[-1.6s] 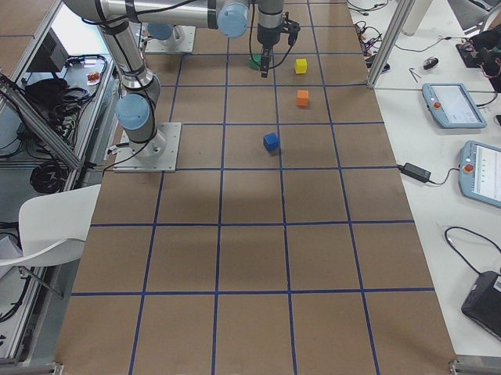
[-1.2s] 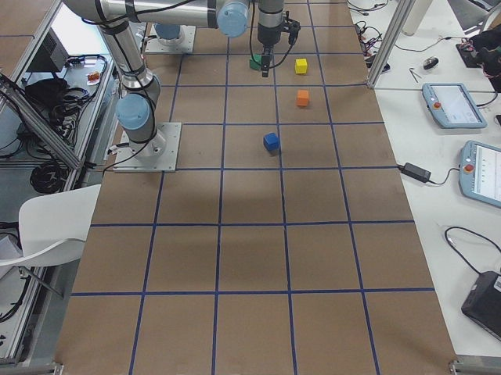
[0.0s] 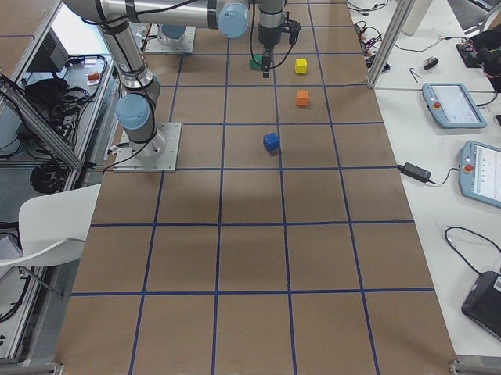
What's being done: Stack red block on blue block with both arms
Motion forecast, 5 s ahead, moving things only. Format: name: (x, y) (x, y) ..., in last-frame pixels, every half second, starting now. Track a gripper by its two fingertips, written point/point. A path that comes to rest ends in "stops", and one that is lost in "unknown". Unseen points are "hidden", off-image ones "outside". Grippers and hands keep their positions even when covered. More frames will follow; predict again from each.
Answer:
red block: hidden hidden hidden hidden (275, 66) (275, 82) stops
robot's left gripper: (265, 22)/(265, 30) (265, 24)/(265, 29) (272, 23)/(271, 28) (278, 38)/(278, 45) (275, 63)/(276, 69) (274, 78)/(275, 85) (278, 75)/(279, 84) (284, 54)/(285, 64) (280, 12)/(280, 22) outside outside
robot's right gripper: (269, 62)/(266, 77) (269, 62)/(266, 77) (269, 63)/(266, 77) (269, 63)/(266, 77) (269, 63)/(267, 78) (270, 63)/(267, 79) (274, 63)/(271, 78) (274, 63)/(271, 78) (273, 68)/(270, 84) (283, 69)/(283, 84) (279, 66)/(281, 81)

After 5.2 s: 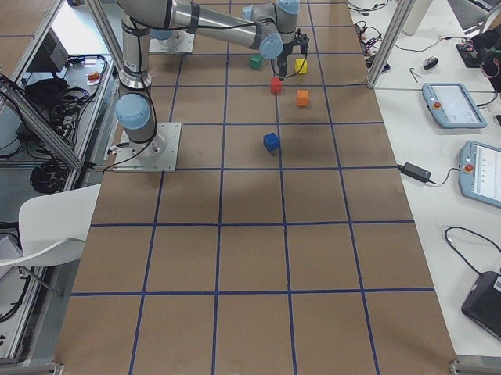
red block: (276, 85) (276, 85) (276, 85) (276, 85) (276, 85) (278, 88) (281, 92) (284, 97) (282, 106) (279, 118) (276, 129)
robot's right gripper: (279, 66)/(281, 80) (280, 67)/(282, 81) (279, 70)/(280, 83) (277, 75)/(278, 88) (276, 79)/(277, 90) (279, 78)/(279, 86) (287, 75)/(286, 83) (288, 88)/(286, 97) (280, 111)/(281, 122) (277, 122)/(280, 133) (276, 124)/(280, 134)

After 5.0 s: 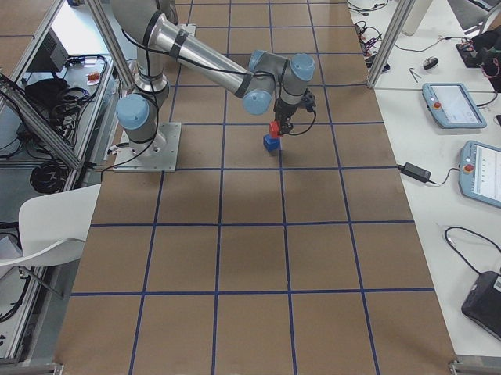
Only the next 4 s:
robot's right gripper: (276, 124)/(280, 134) (275, 127)/(278, 137) (275, 128)/(278, 138) (274, 125)/(279, 139) (276, 121)/(281, 138) (278, 103)/(278, 121) (275, 77)/(272, 94) (269, 67)/(267, 82) (266, 62)/(264, 78)

